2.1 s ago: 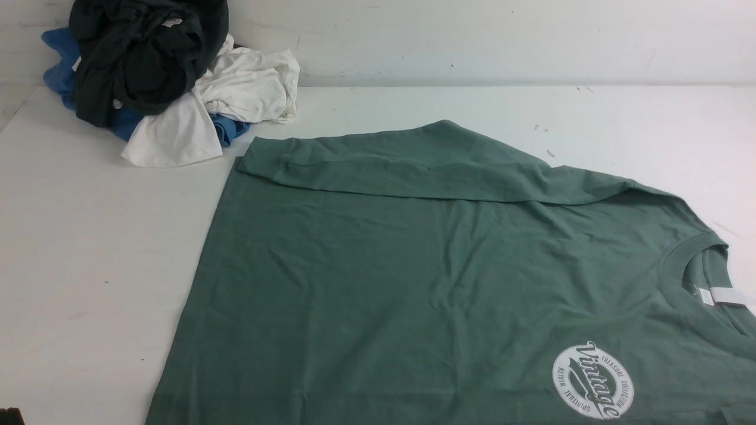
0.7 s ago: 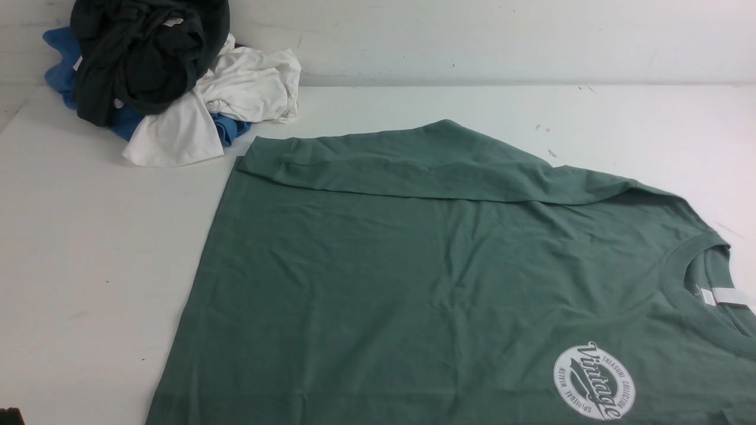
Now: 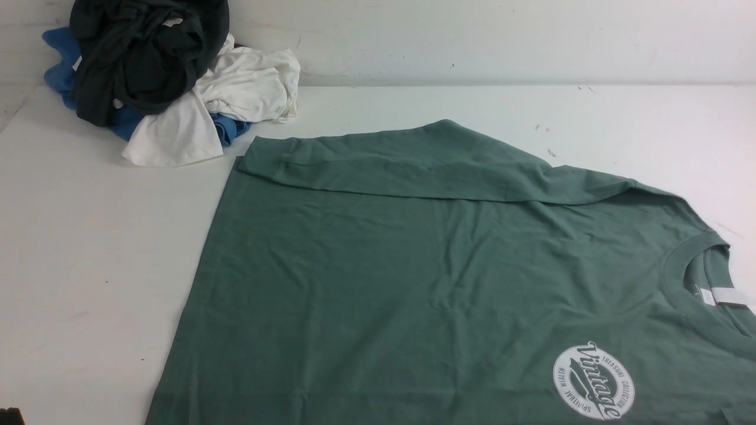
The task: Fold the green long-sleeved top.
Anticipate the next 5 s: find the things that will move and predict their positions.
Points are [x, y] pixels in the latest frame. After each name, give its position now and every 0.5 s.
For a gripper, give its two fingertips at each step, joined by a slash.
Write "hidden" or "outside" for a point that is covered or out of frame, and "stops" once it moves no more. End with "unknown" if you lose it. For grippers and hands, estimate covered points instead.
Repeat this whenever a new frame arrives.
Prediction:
robot's left gripper: [16, 424]/[17, 424] [32, 415]/[32, 415] [64, 398]/[65, 398] [39, 355]/[39, 355] [33, 370]/[33, 370] [130, 414]/[134, 418] outside outside outside outside [162, 400]/[162, 400]
robot's right gripper: outside outside outside outside outside [667, 422]/[667, 421] [672, 423]/[672, 423] outside outside outside [689, 414]/[689, 414]

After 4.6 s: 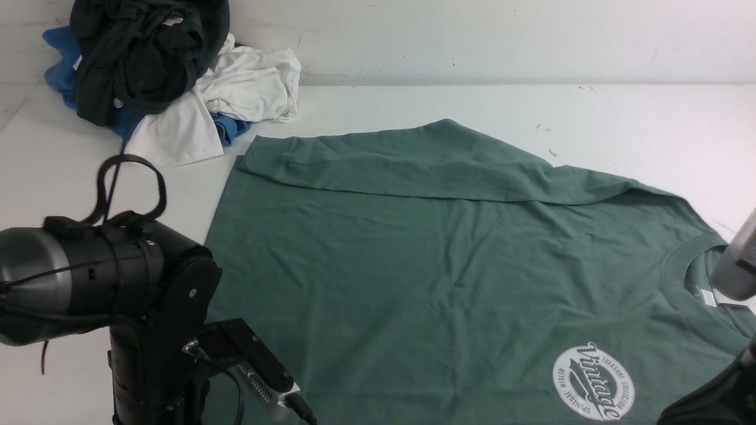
robot's left gripper: outside [168, 368]/[168, 369] [197, 201]/[198, 202] [236, 139]/[237, 141] [224, 190]/[227, 193] [207, 179]/[241, 190] [236, 155]/[267, 157] [246, 157]/[275, 160] [257, 153]/[262, 154] [249, 152]/[264, 155] [247, 147]/[270, 151]
robot's right gripper: outside [692, 405]/[693, 405] [663, 361]/[665, 359] [650, 359]/[671, 350] [650, 357]/[672, 347] [645, 340]/[668, 330] [615, 218]/[638, 210] [600, 240]/[621, 232] stops

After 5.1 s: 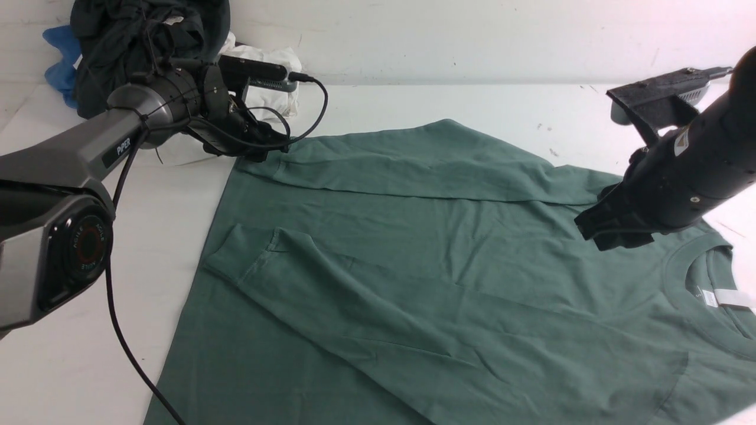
robot's left gripper: [249, 150]/[270, 153] [262, 159]/[270, 160] [253, 137]/[256, 137] [232, 133]/[235, 134] [197, 293]/[200, 293] [179, 304]/[212, 317] outside outside outside outside outside
robot's right gripper: [599, 240]/[621, 231] [599, 239]/[621, 231] [604, 239]/[625, 230] [635, 208]/[659, 198] [670, 179]/[697, 169] [654, 240]/[678, 228] [615, 401]/[631, 375] outside outside outside/[662, 413] outside

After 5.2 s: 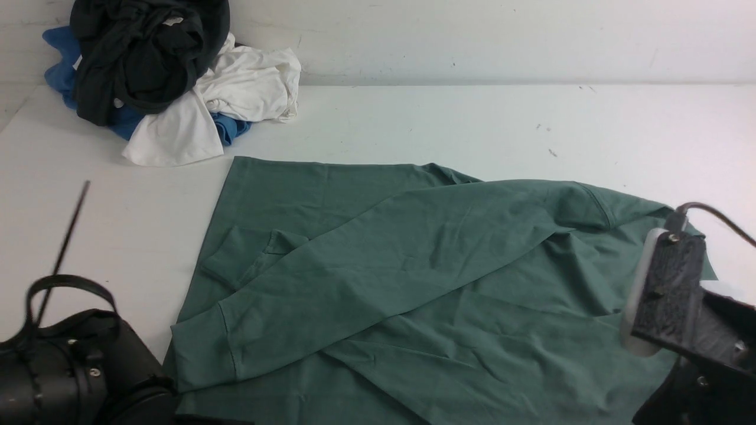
green long-sleeved top: [436, 302] [431, 305] [427, 308] [425, 309] [425, 309] [426, 308] [426, 308] [425, 306] [427, 293] [429, 258] [438, 246]
robot's left gripper: outside outside outside outside outside outside outside outside [115, 344]/[115, 347] [156, 166]/[157, 168] [186, 132]/[187, 134]
robot's right gripper: outside outside/[657, 424] outside/[662, 394] outside/[640, 383] outside outside/[655, 414] outside/[641, 405] outside [666, 368]/[666, 366] [642, 218]/[643, 216] [599, 164]/[600, 162]

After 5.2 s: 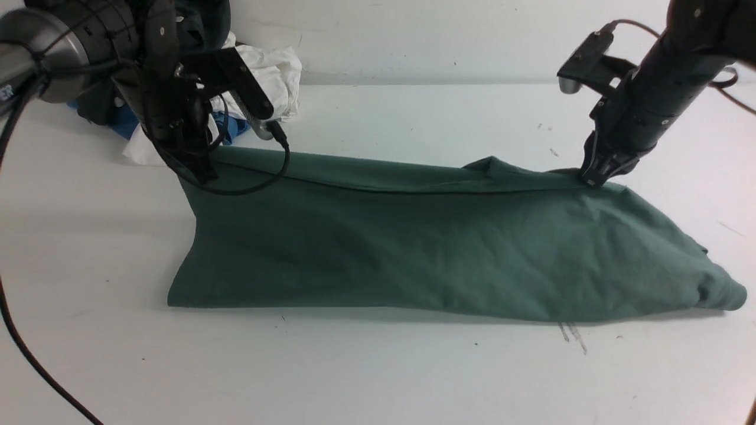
green long-sleeved top: [442, 241] [445, 243] [445, 241] [444, 240] [446, 235] [449, 227] stops
robot's left gripper: [196, 157]/[197, 159] [211, 182]/[212, 184] [205, 161]/[220, 179] [203, 170]/[217, 177] [228, 242]/[228, 242] [230, 254]/[230, 254] [230, 222]/[230, 222] [245, 238]/[245, 238] [241, 256]/[241, 256] stops
robot's right gripper: [584, 180]/[585, 179] [562, 189]/[562, 187] [555, 188]/[571, 174] [495, 175]/[500, 172] [433, 200]/[434, 200] [485, 134]/[485, 134] [639, 90]/[639, 90] [664, 241]/[664, 241] [710, 262]/[710, 262] [728, 199]/[742, 199] [659, 245]/[708, 253]

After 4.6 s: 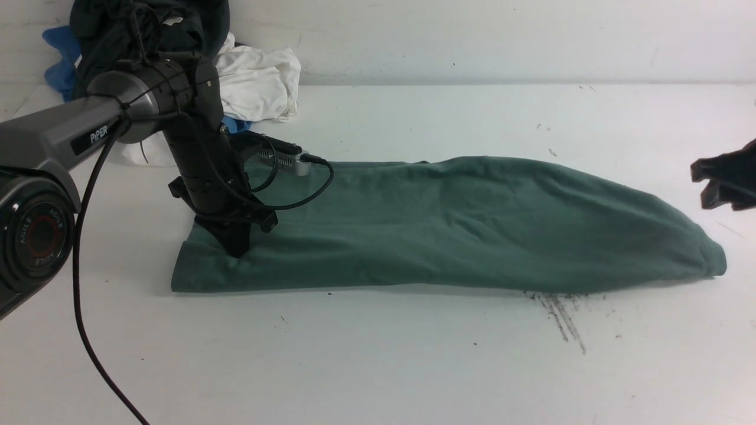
green long-sleeved top: [446, 228] [446, 228] [444, 226] [526, 221] [506, 195] [483, 220] [465, 240] stops
robot's left gripper: [242, 255]/[242, 255] [242, 255]/[242, 255] [239, 241]/[239, 241] [208, 121]/[208, 121] [198, 102]/[198, 103] [201, 103]/[202, 103] [209, 104]/[209, 104] [322, 171]/[322, 171] [357, 288]/[357, 288] [341, 167]/[341, 167] [129, 89]/[129, 89]
robot's right gripper: [705, 205]/[732, 207] [655, 246]/[701, 253] [679, 242]/[681, 242] outside [561, 21]/[564, 20] [392, 181]/[397, 180] [344, 135]/[378, 122] [553, 190]/[554, 190] [555, 267]/[555, 267] [580, 122]/[581, 122] [647, 13]/[647, 13]

